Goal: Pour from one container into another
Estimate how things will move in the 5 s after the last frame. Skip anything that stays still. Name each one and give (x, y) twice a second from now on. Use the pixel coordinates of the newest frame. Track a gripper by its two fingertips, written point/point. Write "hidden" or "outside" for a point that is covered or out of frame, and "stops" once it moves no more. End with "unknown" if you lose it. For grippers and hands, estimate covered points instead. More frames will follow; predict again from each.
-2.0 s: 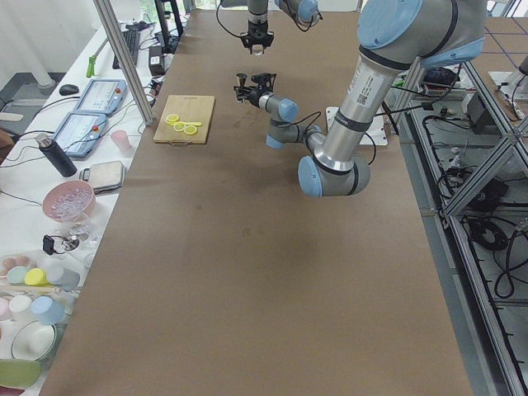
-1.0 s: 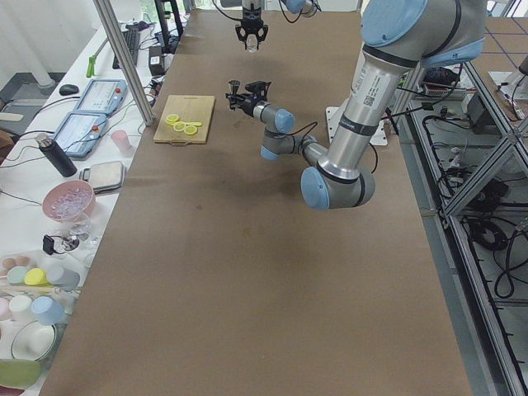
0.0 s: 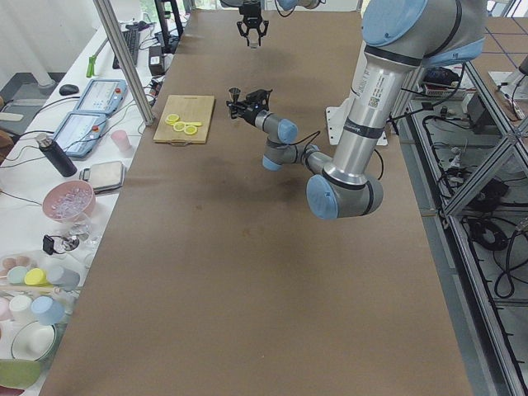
steel jigger: (235, 102) (234, 103) (233, 105) (230, 111) (230, 116) (235, 120) (233, 122) (232, 124) (232, 126) (232, 129) (234, 132)
small clear glass cup: (253, 40) (254, 38) (254, 37) (252, 38) (249, 39) (246, 41) (247, 45) (248, 53) (249, 62) (249, 68) (249, 71)
robot's left gripper: (228, 103)/(232, 102) (228, 102)/(232, 100) (227, 106)/(230, 104) (222, 113)/(226, 110) (225, 118)/(228, 115) (229, 121)/(231, 118) (227, 123)/(229, 120) (225, 126)/(227, 122) (225, 128)/(227, 125) (226, 131)/(227, 128) (227, 135)/(228, 131)
robot's right gripper: (261, 49)/(251, 49) (262, 44)/(252, 45) (261, 42)/(252, 43) (258, 45)/(249, 46) (256, 47)/(247, 47) (252, 48)/(244, 48) (252, 53)/(244, 53) (253, 60)/(245, 59) (253, 71)/(245, 71) (254, 77)/(246, 76) (253, 79)/(245, 78)

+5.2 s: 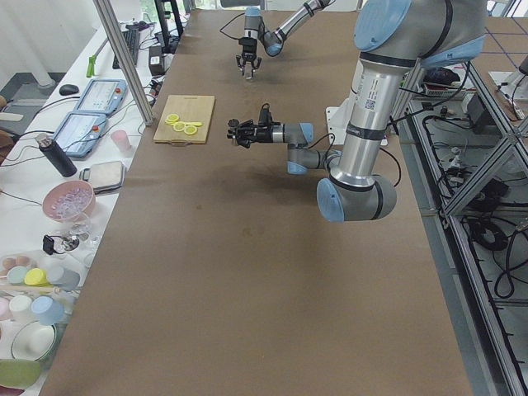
steel jigger: (234, 134) (235, 137) (235, 140) (236, 143) (237, 146) (238, 148) (239, 152) (241, 155) (242, 156) stops
robot's left gripper: (228, 136)/(229, 133) (229, 140)/(229, 137) (228, 145)/(228, 141) (229, 147)/(229, 144) (231, 151)/(230, 147) (231, 152)/(231, 149) (232, 155)/(232, 152) (234, 159)/(234, 156) (236, 161)/(235, 157) stops
robot's right gripper: (253, 79)/(245, 78) (257, 78)/(242, 76) (257, 78)/(242, 76) (255, 74)/(239, 73) (250, 64)/(235, 62) (243, 53)/(229, 51) (236, 44)/(225, 41) (234, 35)/(228, 29) (243, 24)/(240, 17) (258, 16)/(258, 9) (265, 12)/(267, 6)

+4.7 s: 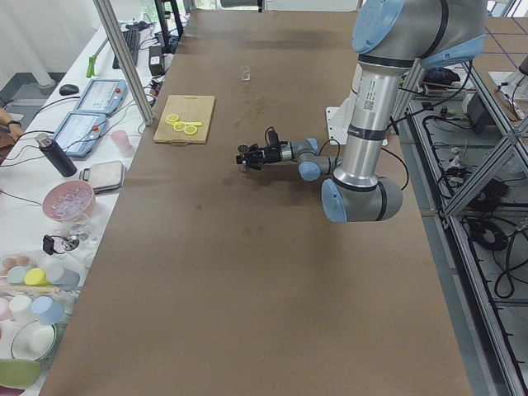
robot's left gripper: (237, 162)/(236, 159) (237, 162)/(236, 159) (237, 163)/(236, 160) (237, 164)/(237, 159) (237, 165)/(237, 158) (240, 169)/(239, 155) (243, 167)/(241, 152) (247, 166)/(246, 151) (250, 162)/(249, 146) (252, 155)/(252, 139) (252, 139)/(253, 125)

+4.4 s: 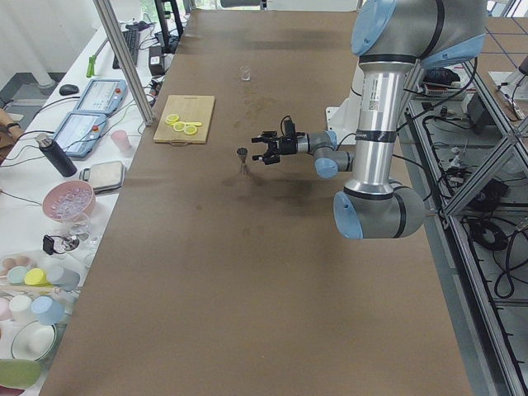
robot's left gripper: (252, 157)/(251, 141) (253, 143)/(253, 128) (245, 127)/(248, 115) (217, 123)/(224, 113) (185, 146)/(196, 135) (178, 185)/(187, 169) (180, 217)/(184, 195) (195, 255)/(199, 229) (206, 282)/(213, 253) (224, 294)/(228, 262) (224, 296)/(229, 265)

